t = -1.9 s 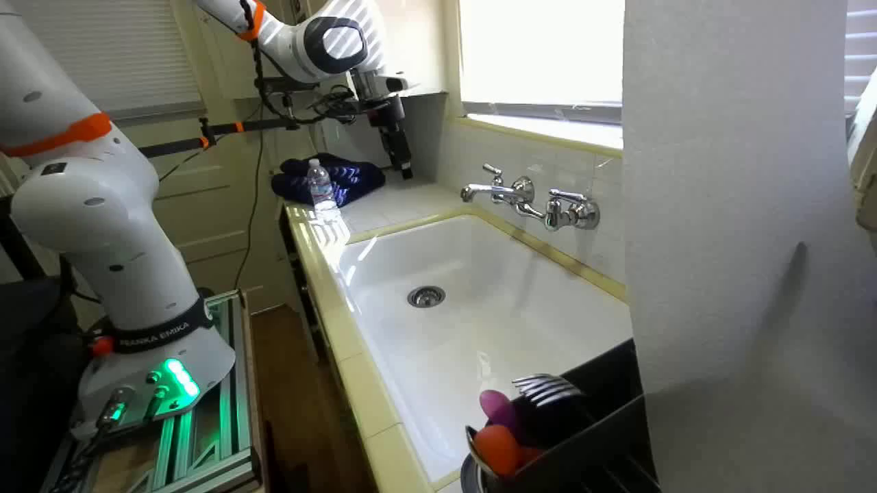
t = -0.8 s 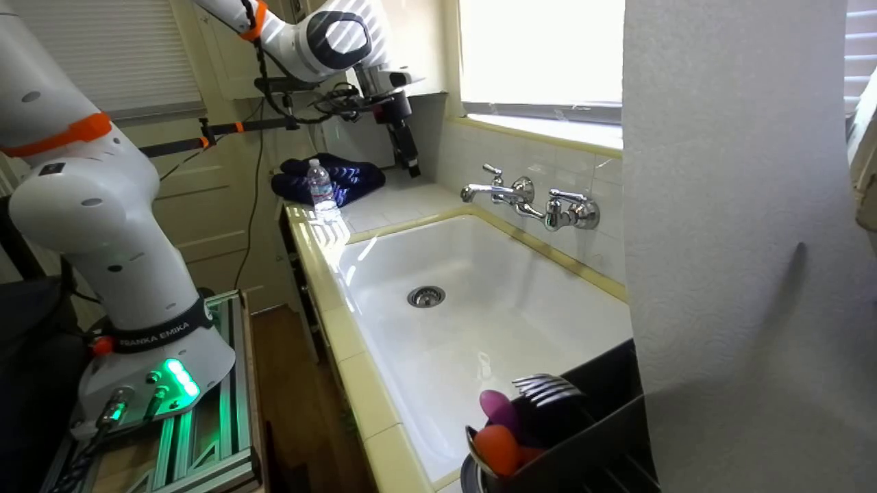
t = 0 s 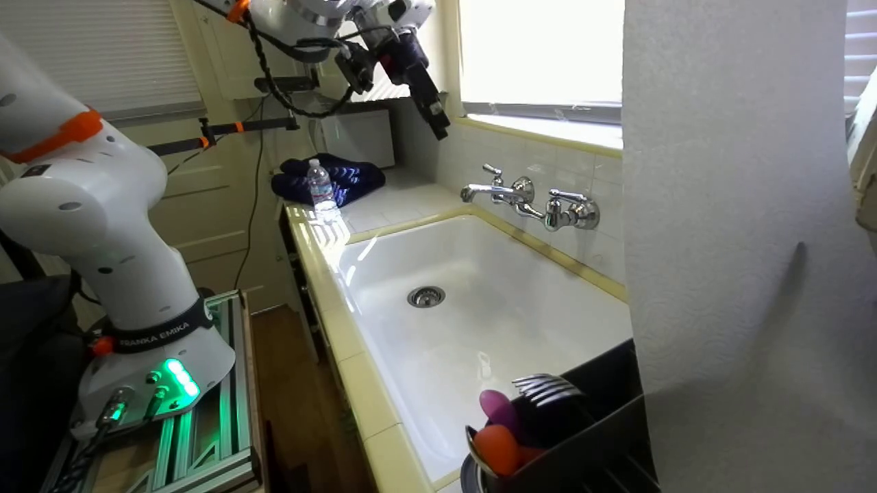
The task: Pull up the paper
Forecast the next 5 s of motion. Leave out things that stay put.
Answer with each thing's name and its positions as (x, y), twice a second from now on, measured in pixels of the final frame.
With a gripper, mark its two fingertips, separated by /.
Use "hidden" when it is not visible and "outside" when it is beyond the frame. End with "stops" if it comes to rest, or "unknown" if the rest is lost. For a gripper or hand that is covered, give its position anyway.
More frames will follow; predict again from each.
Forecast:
gripper: (443, 137)/(429, 125) (456, 114)/(440, 101) (469, 90)/(450, 78) (481, 68)/(460, 56) outside outside outside outside outside outside outside

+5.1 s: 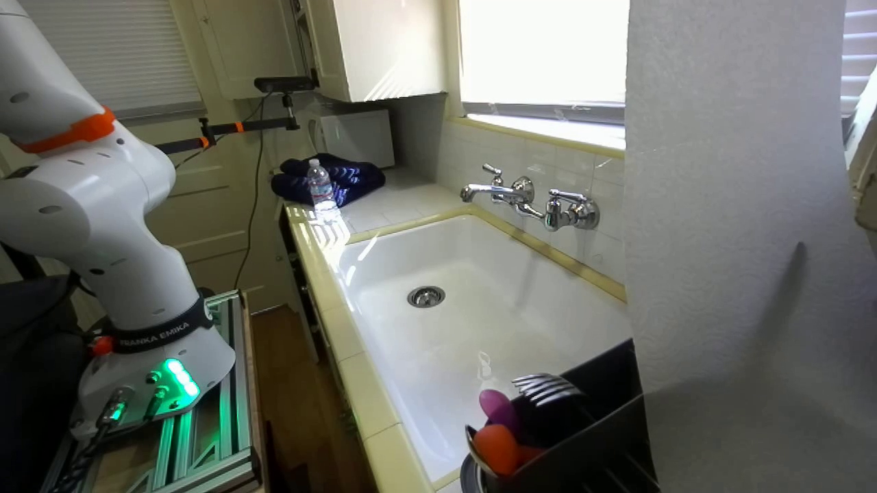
white paper towel: (750, 246) (750, 246) (743, 246) (747, 246) (745, 246) (744, 246) (742, 240) (740, 235) (739, 225) (736, 209) (735, 209)

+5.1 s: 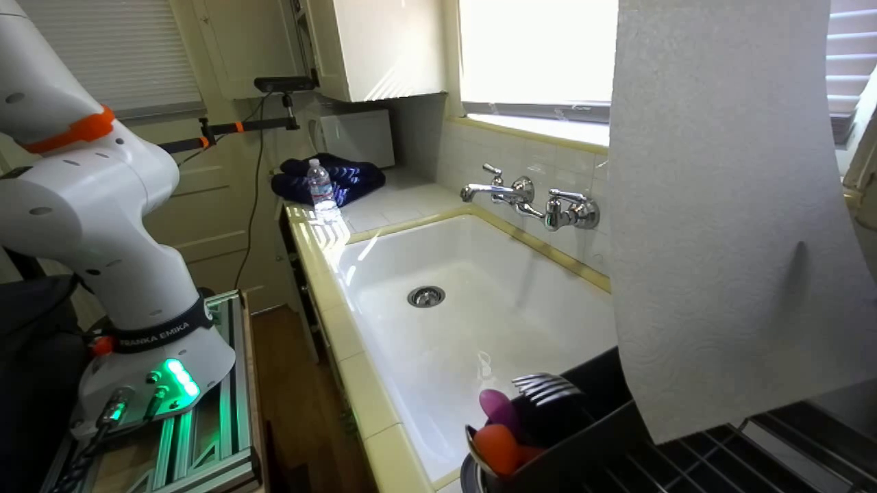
white paper towel: (734, 210) (736, 210) (736, 209) (732, 204) (719, 190) (708, 175) (706, 165) (703, 162) (701, 162) (700, 161) (695, 153)

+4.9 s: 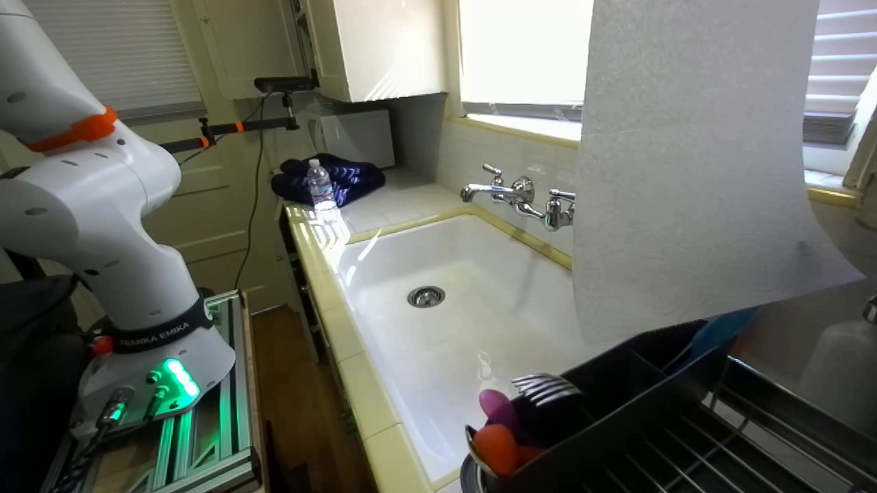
white paper towel: (700, 159) (679, 136) (663, 121) (661, 120) (673, 121) (673, 116) (669, 109) stops

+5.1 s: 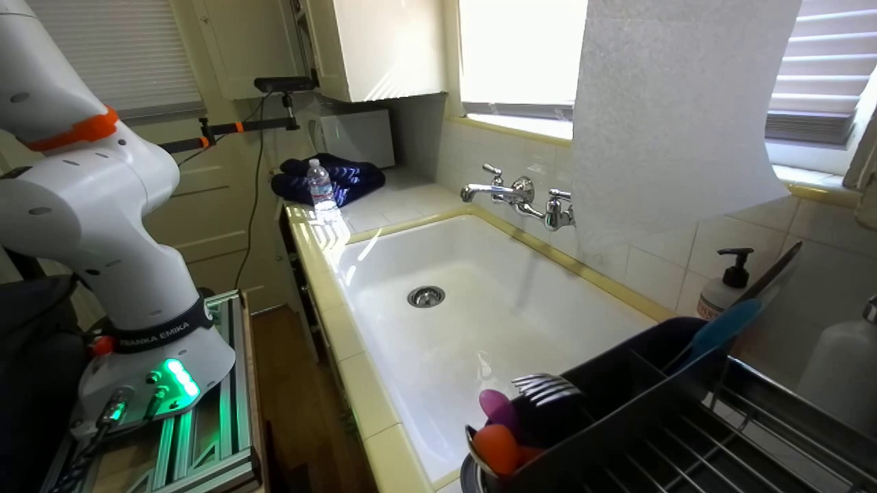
white paper towel: (677, 110) (678, 101) (680, 92) (685, 85) (678, 85) (677, 87) (678, 71) (681, 57) (689, 41) stops

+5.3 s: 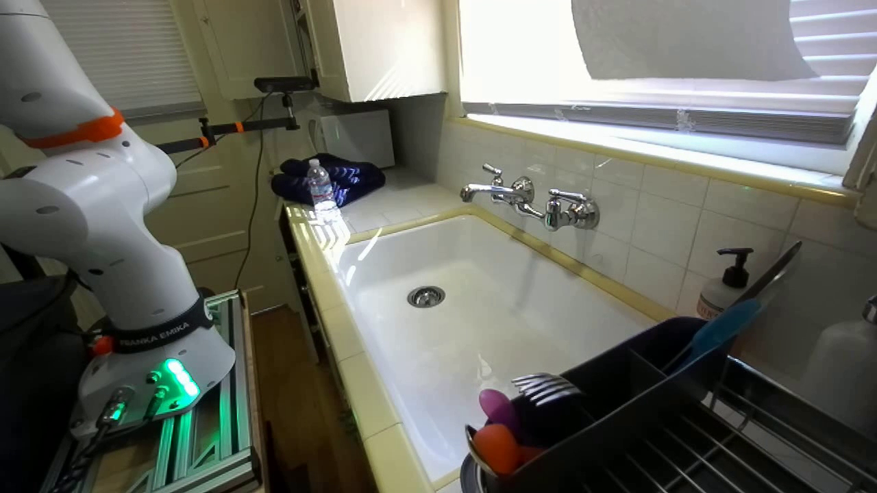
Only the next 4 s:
white paper towel: (688, 40) (701, 33) (717, 17) (751, 7) hidden hidden hidden hidden hidden

